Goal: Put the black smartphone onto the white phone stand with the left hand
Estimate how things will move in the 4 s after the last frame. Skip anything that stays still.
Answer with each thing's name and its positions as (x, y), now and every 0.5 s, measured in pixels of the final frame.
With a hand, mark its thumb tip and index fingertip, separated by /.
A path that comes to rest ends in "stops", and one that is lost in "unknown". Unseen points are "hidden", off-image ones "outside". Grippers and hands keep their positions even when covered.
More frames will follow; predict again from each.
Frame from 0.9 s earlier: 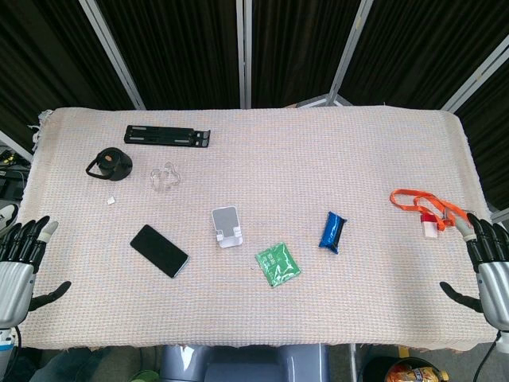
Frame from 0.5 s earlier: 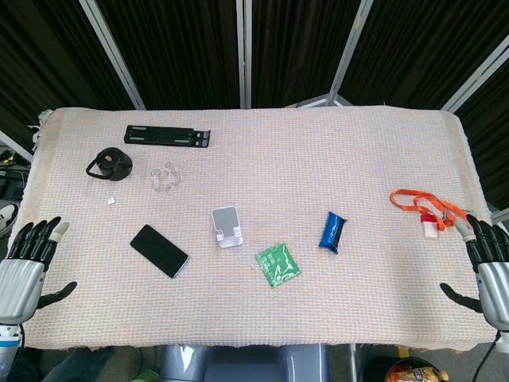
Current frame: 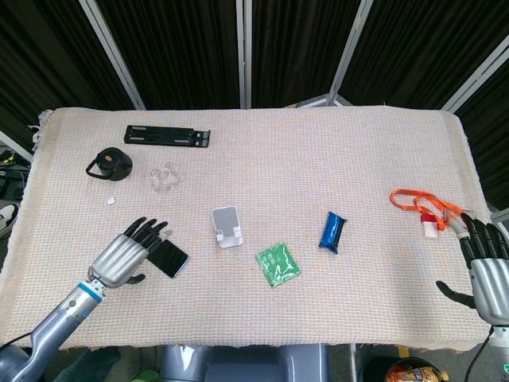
black smartphone: (159, 251) (159, 251) (159, 251) (159, 251) (157, 244) (184, 213) (204, 208) (216, 212) (221, 213)
left robot hand: (144, 276)/(170, 232) (147, 269)/(172, 236) (152, 266)/(175, 238) (154, 267)/(178, 240) (150, 262)/(174, 234) (171, 228)/(198, 211) (190, 217)/(214, 203) (202, 217)/(224, 203) (207, 219)/(231, 204)
right robot hand: (437, 283)/(450, 220) (439, 281)/(452, 219) (439, 281)/(453, 219) (440, 281)/(453, 219) (440, 282)/(454, 219) (446, 281)/(464, 218) (453, 280)/(475, 217) (458, 280)/(482, 216) (458, 279)/(482, 216)

